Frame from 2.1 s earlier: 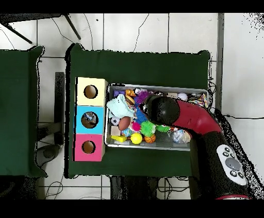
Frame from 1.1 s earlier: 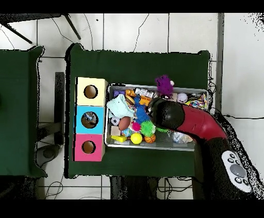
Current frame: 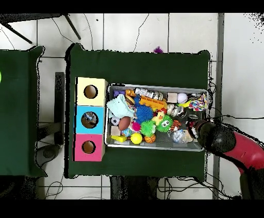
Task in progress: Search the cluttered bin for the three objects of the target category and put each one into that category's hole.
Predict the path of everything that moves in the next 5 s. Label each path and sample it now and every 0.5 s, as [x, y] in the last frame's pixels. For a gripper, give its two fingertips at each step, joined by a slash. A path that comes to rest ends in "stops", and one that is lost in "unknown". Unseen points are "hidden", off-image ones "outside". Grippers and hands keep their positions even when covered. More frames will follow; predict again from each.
purple spiky toy: [158, 52] [160, 46] stops
gripper: [192, 126]/[200, 122] [195, 137]/[202, 133] [188, 135]/[194, 130] [181, 129]/[186, 124] [174, 129]/[179, 124] [172, 130]/[177, 124] [173, 131]/[177, 125] [177, 135]/[181, 129] [179, 135]/[184, 129] [175, 136]/[180, 130] [170, 140]/[174, 134]

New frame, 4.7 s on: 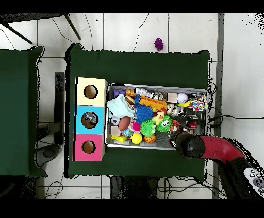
gripper: [173, 138]/[178, 132] [169, 142]/[173, 136] [171, 142]/[175, 136] [177, 143]/[180, 136] [178, 142]/[181, 135] [177, 141]/[181, 135] [178, 141]/[182, 134] [180, 139]/[184, 133] stops

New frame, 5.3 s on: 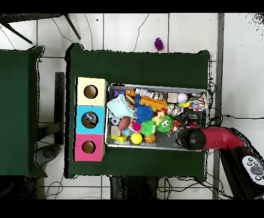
gripper: [181, 138]/[184, 133] [181, 138]/[184, 132] [181, 138]/[184, 132] [182, 137]/[184, 131] [183, 136]/[183, 130] [183, 136]/[183, 130] [182, 136]/[183, 130] [179, 137]/[179, 136] [173, 141]/[173, 141] [169, 141]/[169, 141] [168, 142]/[168, 142]

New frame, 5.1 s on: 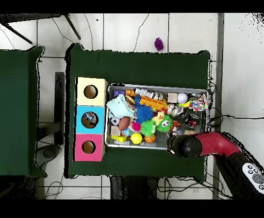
gripper: [169, 142]/[169, 142] [171, 141]/[171, 141] [174, 140]/[174, 140] [182, 138]/[182, 138] [193, 134]/[193, 134] [190, 135]/[192, 128] [188, 136]/[191, 129] [189, 138]/[191, 131] [185, 140]/[187, 133] [180, 141]/[182, 134] [179, 141]/[181, 134]

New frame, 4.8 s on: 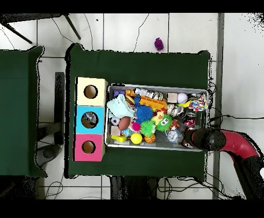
gripper: [179, 141]/[181, 134] [179, 141]/[180, 134] [177, 140]/[179, 133] [177, 140]/[179, 133] [177, 140]/[179, 134] [177, 142]/[179, 135] [177, 141]/[179, 133] [177, 142]/[178, 135] [178, 139]/[181, 131] [180, 135]/[182, 128] [180, 134]/[182, 127]

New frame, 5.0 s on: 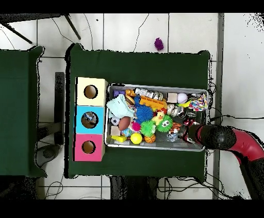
silver disco ball ornament: [174, 136] [174, 136] [174, 136] [174, 136] [174, 137] [175, 137] [179, 137] [181, 137] [178, 135] [164, 131] [141, 120]
gripper: [180, 134]/[182, 127] [175, 135]/[177, 128] [170, 136]/[172, 129] [168, 137]/[170, 130] [167, 142]/[169, 135] [170, 141]/[172, 134] [174, 139]/[175, 138] [176, 140]/[177, 139] [174, 138]/[174, 137] [163, 133]/[163, 132] [138, 119]/[138, 118]

